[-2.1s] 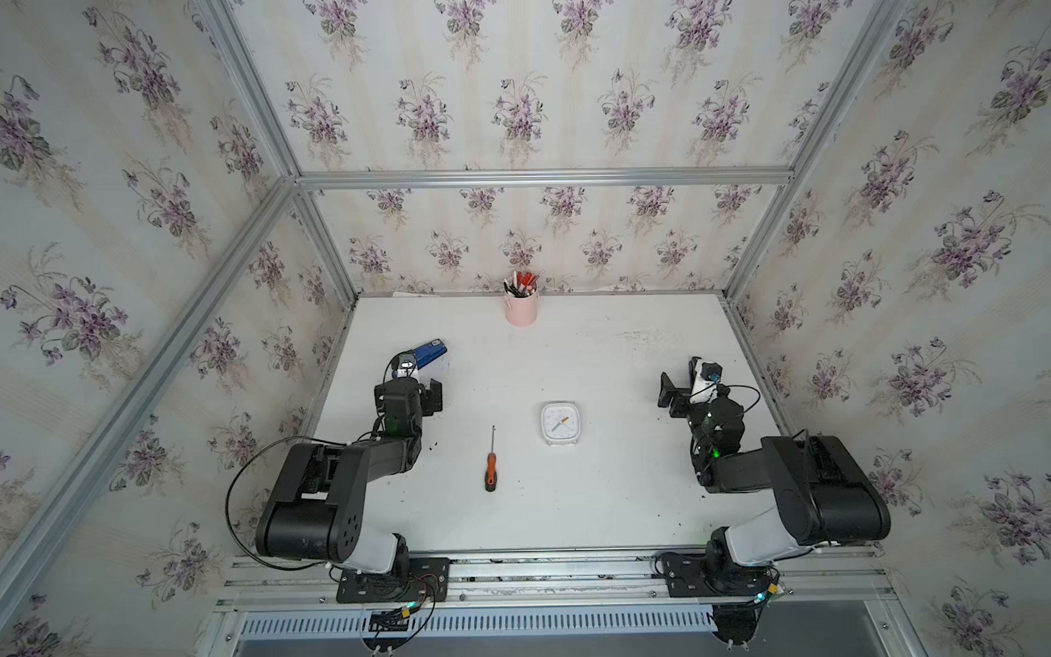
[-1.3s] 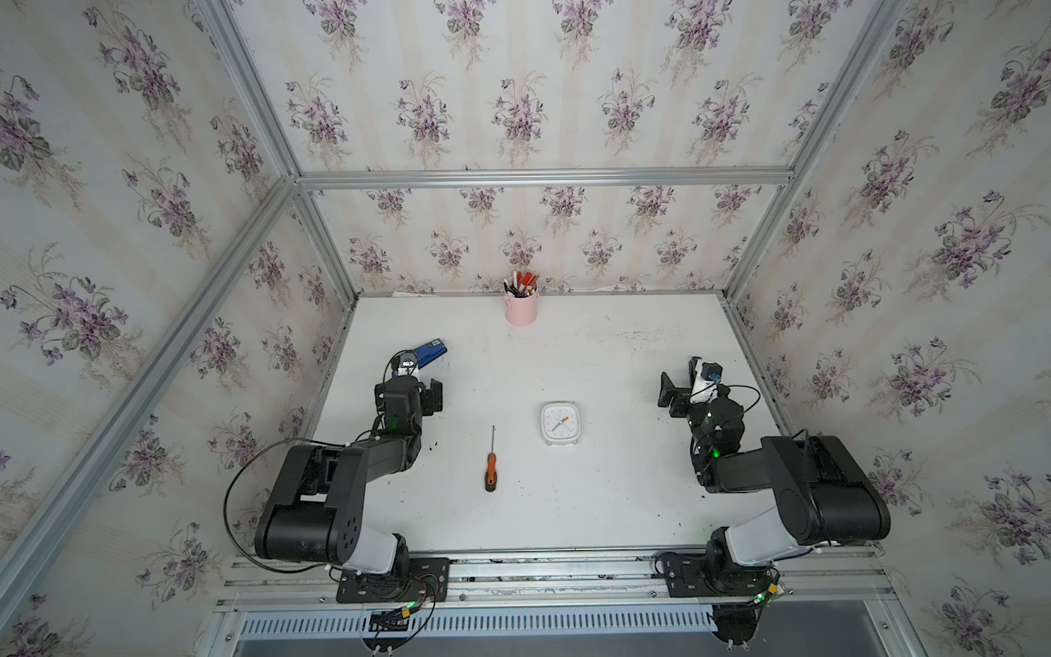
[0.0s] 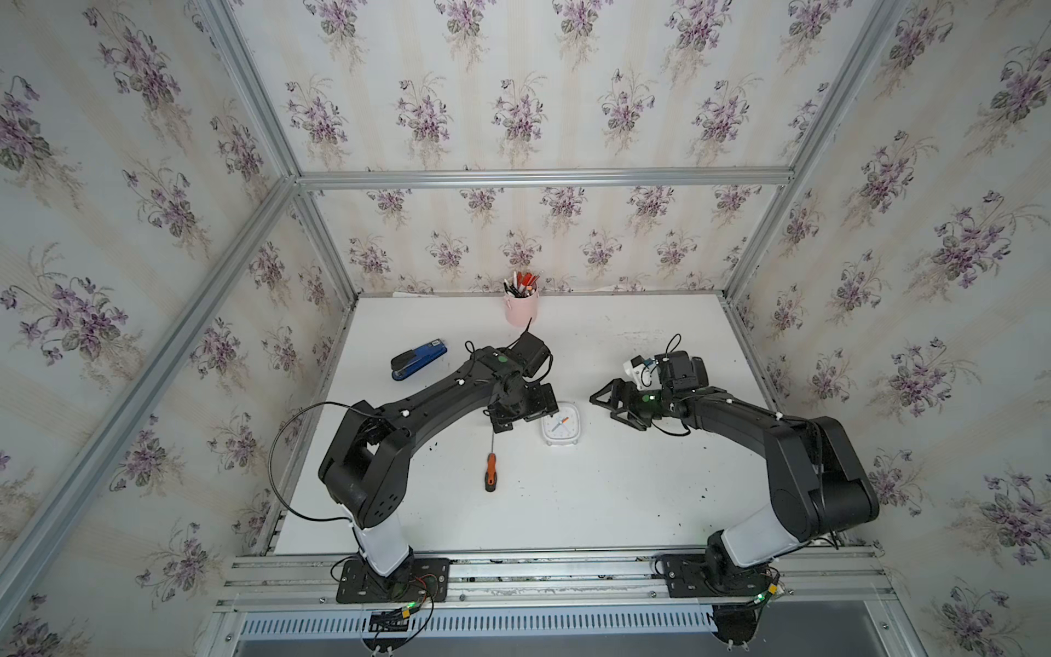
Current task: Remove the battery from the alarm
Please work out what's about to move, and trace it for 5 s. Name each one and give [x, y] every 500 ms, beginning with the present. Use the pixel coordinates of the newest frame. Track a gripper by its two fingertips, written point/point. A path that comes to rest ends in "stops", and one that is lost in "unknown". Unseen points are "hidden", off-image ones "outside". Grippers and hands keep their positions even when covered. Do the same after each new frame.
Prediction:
white square alarm clock: [560, 422] [560, 422] [560, 422] [560, 422] [558, 419] [558, 414] [557, 406] [568, 393] [583, 393] hidden [573, 412]
robot's left gripper: [513, 425]/[551, 412] [526, 425]/[552, 414] [530, 431]/[550, 422] [534, 434]/[553, 425] [534, 436]/[553, 426] [536, 434]/[555, 425] [528, 431]/[550, 422] [512, 414]/[534, 403] [501, 408]/[525, 397] [490, 407]/[513, 397] [481, 411]/[504, 401]
robot's right gripper: [591, 399]/[610, 414] [574, 418]/[588, 429] [572, 417]/[585, 427] [569, 419]/[579, 427] [569, 423]/[574, 431] [567, 420]/[571, 427] [567, 410]/[573, 416] [579, 398]/[590, 399] [586, 405]/[601, 399] [580, 416]/[593, 406] [578, 429]/[588, 417]

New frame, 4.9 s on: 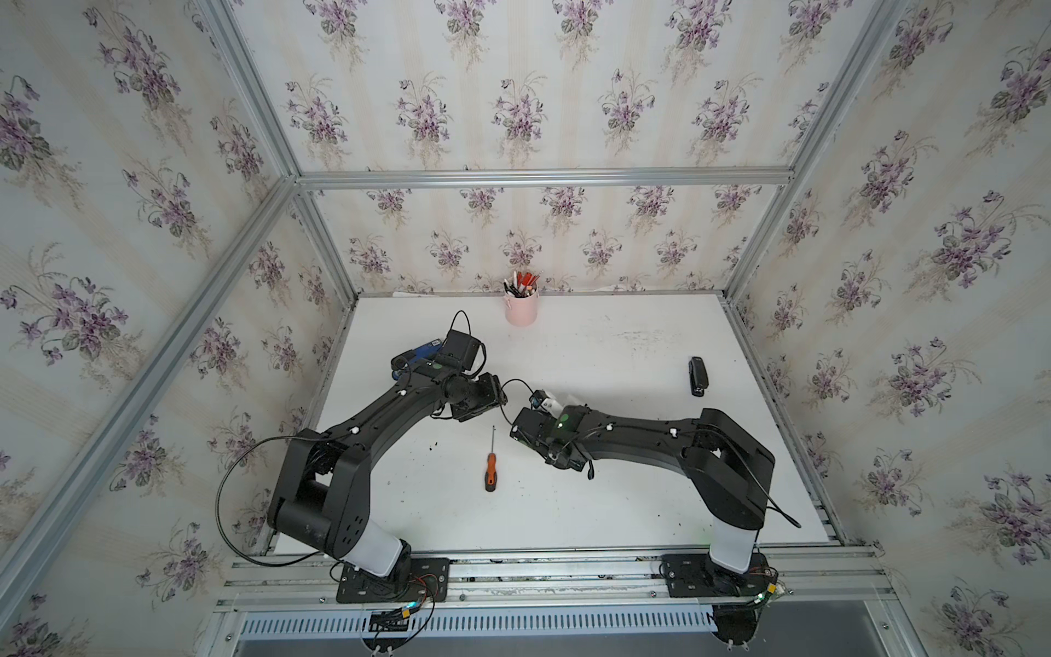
white square alarm clock: [575, 411] [567, 417] [550, 430] [535, 429] stops
small white battery cover: hidden [558, 411] [540, 422] [524, 424] stops
robot's left gripper: [483, 409]/[506, 399] [478, 414]/[501, 403] [472, 423]/[495, 413] [470, 419]/[494, 409] [483, 410]/[504, 399] [494, 414]/[513, 405] [490, 424]/[505, 417] [491, 427]/[507, 420] stops
robot's right gripper: [579, 426]/[590, 414] [571, 440]/[581, 429] [566, 458]/[576, 447] [561, 470]/[580, 449] [577, 459]/[607, 449] [547, 418]/[570, 423] [515, 417]/[547, 418] [516, 425]/[554, 426] stops

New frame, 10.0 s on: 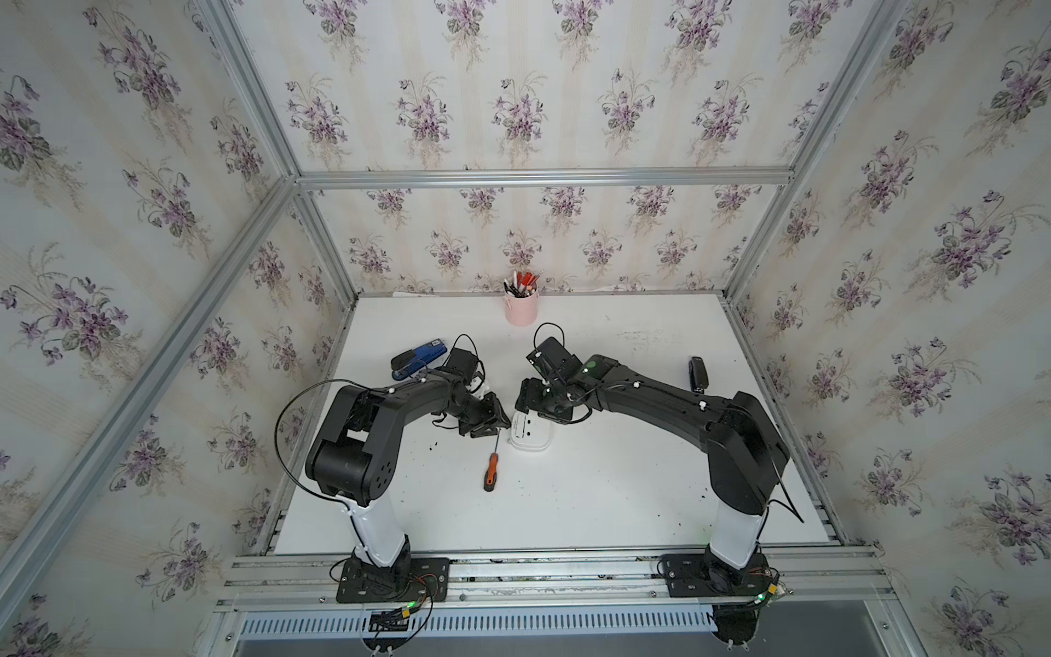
robot's right gripper: [516, 407]/[543, 415] [508, 414]/[524, 419] [514, 419]/[525, 421] [515, 420]/[525, 422] [515, 419]/[525, 420] [521, 421]/[532, 422] [530, 422]/[541, 423] stops

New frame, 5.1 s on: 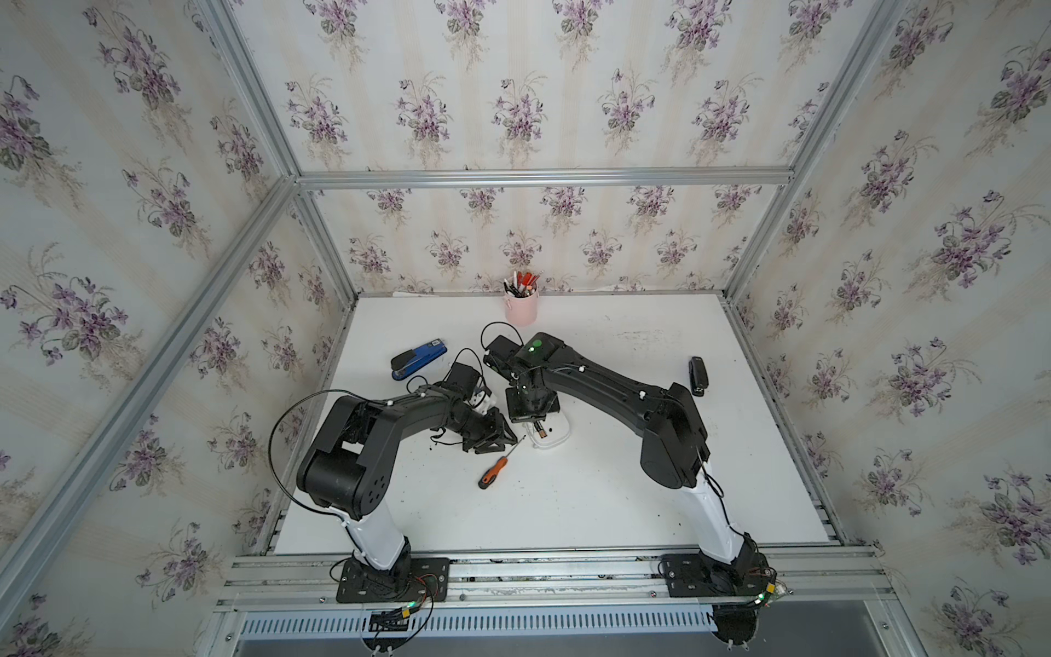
white square alarm clock: [547, 427] [547, 427] [547, 427] [547, 427] [547, 427] [546, 428] [545, 437] [545, 450] stops
small white battery cover: [530, 427] [572, 418] [607, 420] [608, 420] [609, 420] hidden hidden hidden hidden hidden hidden
robot's left gripper: [504, 447]/[516, 441] [504, 447]/[516, 440] [504, 447]/[516, 440] [503, 445]/[515, 439] [510, 398]/[516, 395] [538, 396]/[539, 396] [537, 419]/[538, 418] [538, 423]/[542, 422] [503, 411]/[529, 406] [482, 432]/[507, 429] [500, 422]/[518, 419]
robot's right gripper: [531, 418]/[532, 418] [575, 407]/[576, 407] [608, 418]/[609, 418] [602, 417]/[610, 416] [594, 440]/[596, 441] [568, 445]/[569, 445] [569, 437]/[570, 438] [583, 432]/[584, 433] [587, 432]/[593, 436] [582, 451]/[586, 454] [569, 471]/[573, 473]

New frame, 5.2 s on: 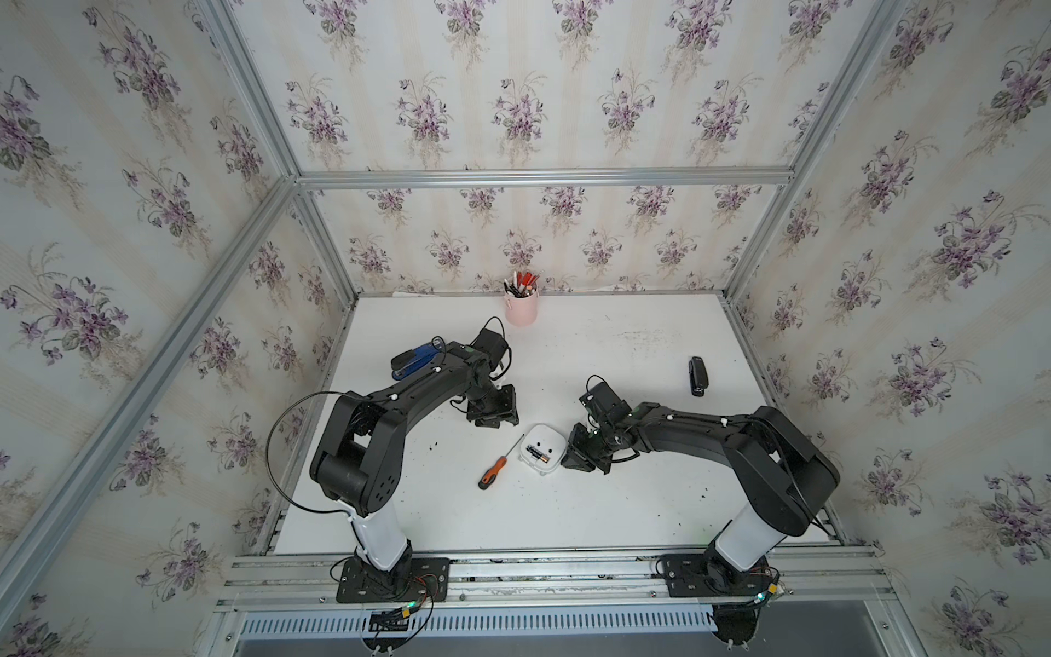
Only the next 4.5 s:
orange-handled screwdriver: [498, 466] [497, 466] [496, 465] [496, 465] [496, 465] [489, 461] [493, 412] [521, 392] [548, 385] [553, 386]
robot's left gripper: [500, 425]/[518, 421] [488, 435]/[511, 430] [476, 451]/[507, 452] [476, 465]/[505, 472] [477, 471]/[500, 477] [482, 483]/[491, 485] [487, 423]/[497, 422] [535, 393]/[542, 388] [553, 400]/[559, 395] [559, 402]/[565, 397]
robot's right gripper: [562, 463]/[565, 466] [555, 434]/[560, 437] [573, 431]/[582, 438] [586, 431]/[596, 438] [588, 433]/[597, 440] [587, 429]/[596, 435] [584, 395]/[594, 403] [559, 359]/[568, 368] [556, 361]/[563, 370] [556, 367]/[562, 375]

